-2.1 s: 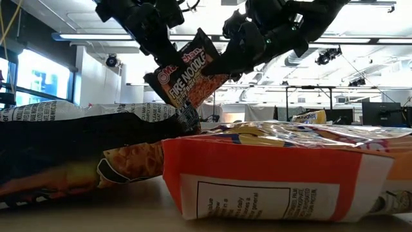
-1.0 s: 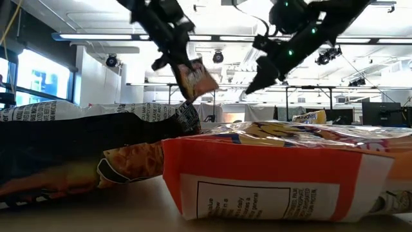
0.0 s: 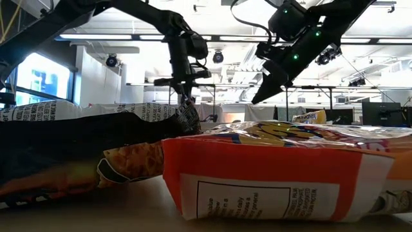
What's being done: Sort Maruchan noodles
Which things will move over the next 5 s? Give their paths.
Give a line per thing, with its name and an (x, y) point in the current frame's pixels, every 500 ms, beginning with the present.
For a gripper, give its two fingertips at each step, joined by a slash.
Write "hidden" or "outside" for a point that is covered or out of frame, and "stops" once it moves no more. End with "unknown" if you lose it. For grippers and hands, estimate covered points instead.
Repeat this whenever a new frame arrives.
robot's left gripper: (186, 105)/(186, 105) (186, 118)/(187, 118) (182, 120)/(187, 121) (180, 109)/(186, 108) (194, 75)/(197, 75) (199, 83)/(200, 82) (172, 101)/(171, 99) (109, 59)/(101, 50) (40, 49)/(3, 9) (3, 94)/outside outside
robot's right gripper: (252, 103)/(252, 103) (252, 103)/(252, 103) (252, 103)/(252, 103) (253, 103)/(253, 103) (246, 83)/(246, 83) (256, 67)/(256, 67) (256, 66)/(256, 66) (256, 67)/(256, 67) (251, 54)/(251, 54) (253, 58)/(253, 60) (253, 58)/(253, 61)

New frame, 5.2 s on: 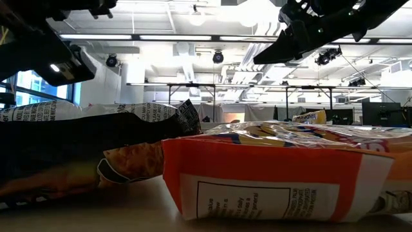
red Saucy Noods packet: hidden hidden hidden hidden (17, 84) (27, 104) (27, 104) (28, 104) (32, 103) (56, 92) (93, 73)
robot's left gripper: outside outside outside outside (55, 58)/(55, 58) (41, 28)/(32, 21) outside outside outside outside (108, 44)/(108, 44)
robot's right gripper: (254, 60)/(253, 62) (254, 61)/(254, 63) (255, 62)/(254, 65) (255, 62)/(255, 65) (256, 65)/(256, 68) (257, 66)/(256, 69) (257, 67)/(257, 70) (257, 67)/(257, 70) (258, 68)/(257, 71) (256, 58)/(254, 64) (236, 57)/(229, 72)

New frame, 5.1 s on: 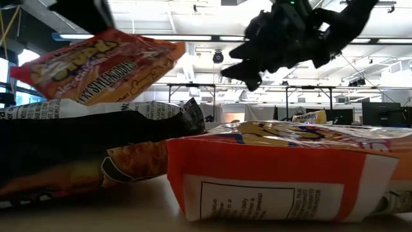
red Saucy Noods packet: (100, 70) (124, 76) (123, 76) (118, 75) (113, 70) (106, 59) (100, 47) (100, 49) (116, 43) (114, 67) (113, 91)
black Fire Noodle packet: (92, 148) (82, 143) (83, 142) (84, 140) (84, 137) (85, 138) (88, 142) (90, 133) (82, 148) stops
robot's left gripper: (118, 45)/(118, 45) (138, 50)/(138, 50) (142, 49)/(142, 49) (144, 48)/(144, 48) (111, 11)/(111, 6) (99, 25)/outside (106, 41)/(100, 15) (102, 36)/(101, 33) (118, 25)/(119, 24) (134, 58)/(134, 58) (113, 89)/(114, 89)
robot's right gripper: (229, 55)/(221, 72) (195, 26)/(183, 64) (164, 48)/(161, 85) (153, 56)/(150, 75) (153, 59)/(150, 67) (152, 54)/(147, 60) (152, 41)/(147, 48) (149, 39)/(142, 52) (199, 44)/(191, 51) (242, 74)/(242, 74) (242, 76)/(242, 76)

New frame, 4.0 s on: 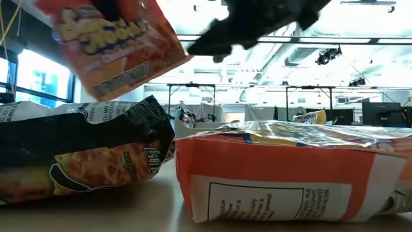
red Saucy Noods packet: (116, 43) (114, 67) (113, 91) hidden hidden hidden hidden hidden hidden hidden hidden
robot's left gripper: (118, 25)/(119, 24) (134, 58)/(134, 58) (113, 89)/(114, 89) (111, 110)/(112, 111) (110, 117)/(110, 117) (105, 115)/(109, 116) (101, 109)/(104, 111) (132, 106)/(133, 105) (133, 120)/(133, 120) (149, 121)/(149, 121) (167, 105)/(167, 105)
robot's right gripper: (199, 44)/(191, 51) (242, 74)/(242, 74) (242, 76)/(242, 76) (242, 76)/(242, 76) (242, 78)/(242, 78) (243, 79)/(243, 79) (243, 79)/(243, 79) (243, 80)/(243, 80) stops

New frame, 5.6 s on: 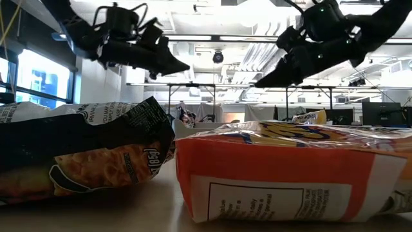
yellow noodle packet: hidden hidden hidden hidden hidden hidden (377, 117) (282, 111) hidden hidden hidden
robot's left gripper: (190, 67)/(190, 67) (199, 71)/(199, 71) (206, 75)/(206, 75) (209, 72)/(209, 72) (209, 73)/(209, 73) (209, 73)/(209, 73) (210, 75)/(210, 75) (211, 87)/(211, 81) (222, 93)/(224, 86) (223, 97)/(224, 94) (223, 112)/(223, 112)
robot's right gripper: (255, 86)/(255, 86) (350, 106)/(350, 106) outside outside outside outside (361, 105)/(361, 105) (297, 84)/(297, 84) (281, 89)/(281, 89) (274, 123)/(275, 123) (271, 141)/(271, 141)

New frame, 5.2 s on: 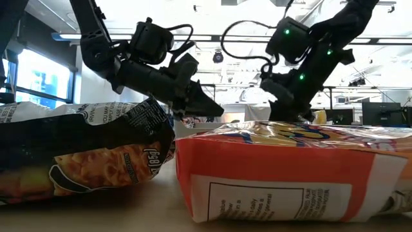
robot's left gripper: (222, 114)/(223, 112) (220, 121)/(221, 119) (229, 115)/(230, 114) (231, 114)/(232, 111) (233, 114)/(233, 110) (238, 126)/(240, 123) (240, 141)/(240, 140) (241, 137)/(241, 137) (243, 132)/(243, 132) (244, 122)/(244, 122) (244, 116)/(244, 116)
robot's right gripper: (267, 140)/(267, 140) (256, 112)/(259, 116) (254, 129)/(255, 129) (255, 140)/(255, 140) (247, 129)/(247, 130) (247, 114)/(248, 123) (266, 99)/(265, 107) (273, 112)/(273, 117) (271, 125)/(275, 134) (269, 119)/(272, 131) (265, 109)/(266, 123)

